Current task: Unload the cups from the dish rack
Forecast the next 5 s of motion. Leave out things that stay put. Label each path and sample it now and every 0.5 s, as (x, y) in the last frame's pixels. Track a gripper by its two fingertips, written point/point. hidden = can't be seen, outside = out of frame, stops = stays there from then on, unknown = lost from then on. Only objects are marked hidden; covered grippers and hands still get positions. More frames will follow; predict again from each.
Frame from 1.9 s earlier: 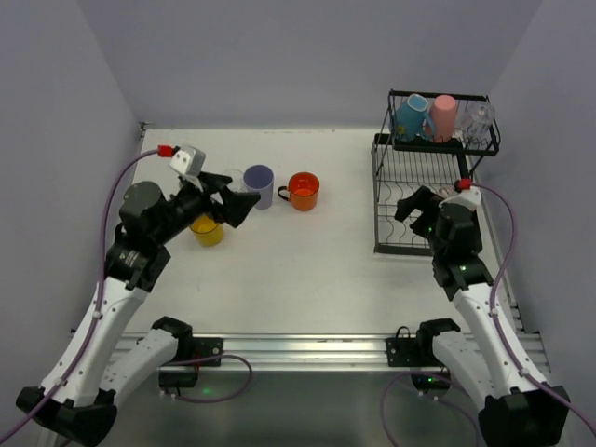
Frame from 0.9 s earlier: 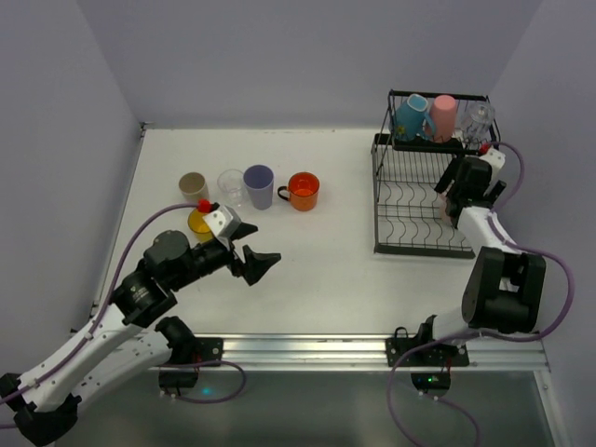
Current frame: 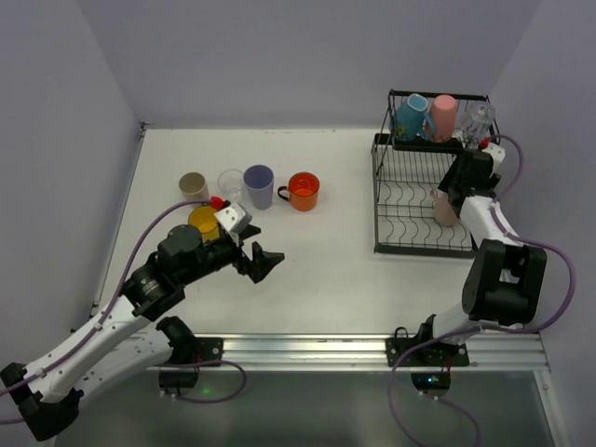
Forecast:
pale pink mug: (445, 207) (439, 208) (437, 208) (437, 208) (434, 207) (416, 212) (403, 203) (376, 207) (347, 208) (304, 208) (276, 220)
robot's left gripper: (261, 230)/(283, 255) (260, 229)/(284, 253) (262, 230)/(285, 253) (262, 230)/(285, 253) (264, 232)/(287, 254) (284, 227)/(304, 247) (320, 225)/(336, 237) (345, 213)/(357, 220) (351, 214)/(352, 215) (306, 213)/(309, 214) (250, 228)/(253, 229)
robot's right gripper: (451, 185)/(472, 196) (434, 189)/(460, 207) (429, 197)/(458, 209) (431, 195)/(460, 205) (430, 194)/(455, 204) (414, 204)/(438, 214) (412, 198)/(434, 209) (380, 205)/(391, 211) (356, 210)/(360, 215) (346, 225)/(354, 229) (350, 234)/(365, 236)

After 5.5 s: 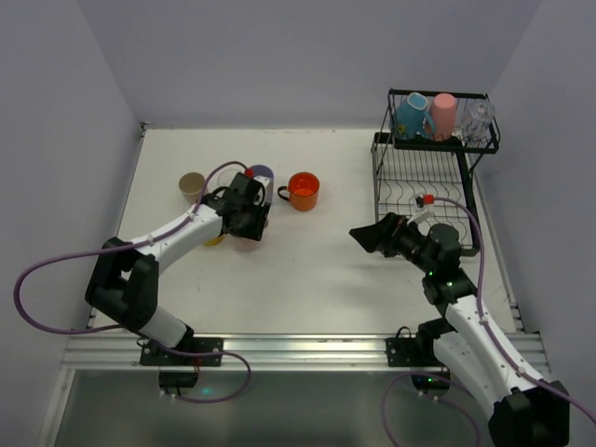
blue mug: (413, 116) (413, 116) (413, 116) (413, 116) (413, 116) (411, 116) (411, 113) (412, 106) (408, 102) (397, 108) (376, 126)
robot's left gripper: (248, 233)/(261, 237) (242, 212)/(272, 221) (249, 200)/(276, 215) (261, 211)/(287, 230) (262, 211)/(287, 230) (261, 211)/(287, 230) (263, 212)/(289, 231) (274, 209)/(299, 226) (315, 174)/(336, 183) (351, 136)/(370, 140) (364, 124)/(375, 127)
robot's right gripper: (351, 231)/(368, 232) (367, 180)/(392, 182) (409, 90)/(444, 99) (404, 95)/(436, 102) (400, 97)/(432, 103) (403, 98)/(426, 102) (404, 93)/(428, 96) (410, 81)/(434, 86) (411, 76)/(433, 86) (410, 83)/(427, 95) (386, 109)/(395, 118)

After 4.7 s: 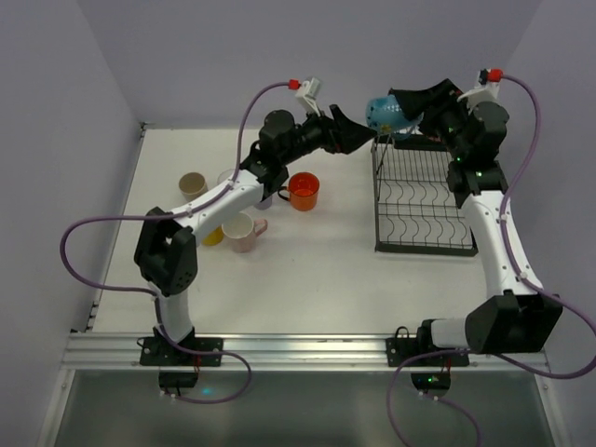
blue mug: (390, 115) (364, 137) (322, 160) (290, 199) (286, 228) stops
coral pink tumbler: (441, 117) (441, 117) (441, 117) (441, 117) (441, 117) (441, 117) (441, 117) (441, 117) (441, 117) (439, 113) (407, 141)
robot's left gripper: (357, 128)/(376, 131) (365, 134)/(367, 134) (322, 159)/(323, 159) (295, 217)/(297, 218) (300, 238)/(301, 239) (296, 231)/(305, 236) (290, 211)/(317, 228) (266, 194)/(295, 215) (261, 207)/(289, 227) (263, 206)/(291, 227) (296, 191)/(319, 209)
robot's right gripper: (400, 93)/(414, 104) (378, 117)/(383, 128) (352, 163)/(360, 171) (362, 198)/(378, 202) (364, 201)/(382, 205) (364, 202)/(383, 205) (391, 156)/(420, 161) (435, 103)/(469, 113) (429, 101)/(462, 104) (434, 100)/(459, 101) (415, 118)/(435, 121)

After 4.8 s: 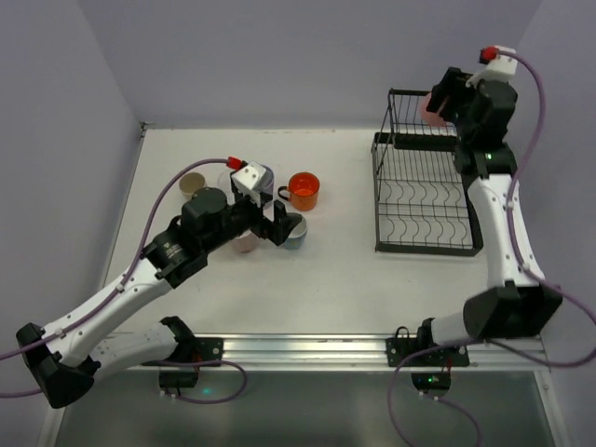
coral pink tumbler: (437, 107) (373, 181) (349, 189) (330, 160) (334, 199) (330, 216) (331, 221) stops
robot's left gripper: (273, 197)/(300, 217) (322, 191)/(339, 204) (338, 192)/(342, 196) (332, 168)/(333, 168) (346, 200)/(346, 201) (338, 229)/(339, 230) (330, 225)/(342, 234) (326, 202)/(352, 223) (268, 192)/(299, 216) (264, 214)/(293, 238) (268, 215)/(296, 239)
robot's right gripper: (436, 87)/(463, 93) (377, 170)/(384, 172) (354, 180)/(354, 181) (347, 198)/(357, 200) (385, 225)/(407, 229) (406, 219)/(432, 223) (401, 211)/(428, 216) (422, 158)/(458, 170) (470, 107)/(504, 123) (467, 106)/(501, 117) (463, 104)/(496, 112)

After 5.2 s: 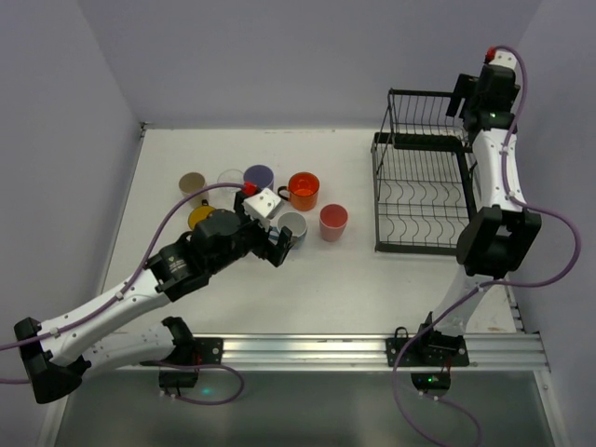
clear faceted glass: (477, 121) (477, 121) (477, 121) (449, 125) (411, 149) (373, 174) (341, 164) (267, 148) (229, 157) (228, 171) (227, 177)
robot's left gripper: (268, 215)/(296, 239) (269, 215)/(297, 239) (270, 216)/(298, 240) (276, 210)/(304, 232) (323, 188)/(347, 206) (352, 173)/(368, 188) (352, 174)/(353, 174) (263, 142)/(264, 142) (237, 154)/(238, 154) (238, 167)/(239, 167) (238, 169)/(239, 169)
robot's right gripper: (460, 105)/(492, 112) (458, 106)/(490, 113) (462, 105)/(488, 110) (447, 106)/(469, 116) (422, 140)/(435, 143) (382, 174)/(384, 171) (362, 179)/(358, 177) (353, 210)/(361, 208) (350, 220)/(362, 218) stops

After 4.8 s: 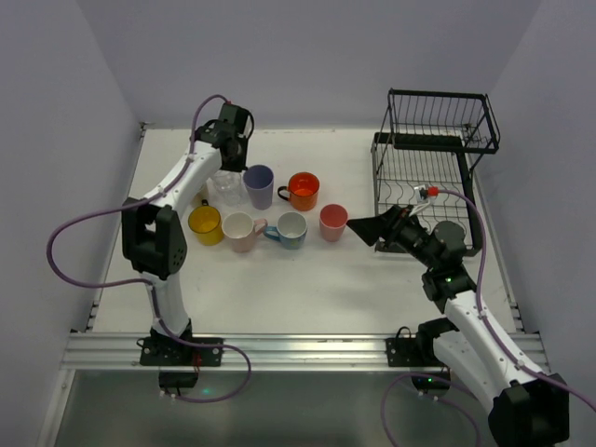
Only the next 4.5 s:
purple tumbler: (259, 186) (259, 186) (267, 190) (264, 203) (260, 216) (260, 216) (259, 216) (257, 214) (254, 210) (253, 211)
robot's left gripper: (236, 169)/(236, 169) (240, 173)/(241, 174) (223, 177)/(253, 181) (203, 137)/(239, 137) (216, 178)/(249, 181) (210, 175)/(242, 184) (225, 180)/(255, 194) stops
robot's right gripper: (349, 222)/(362, 220) (348, 222)/(362, 220) (349, 222)/(362, 221) (351, 210)/(366, 208) (302, 205)/(320, 201) (271, 198)/(285, 199) (265, 201)/(278, 204) (263, 203)/(277, 206) (266, 202)/(268, 203) (258, 198)/(272, 202)

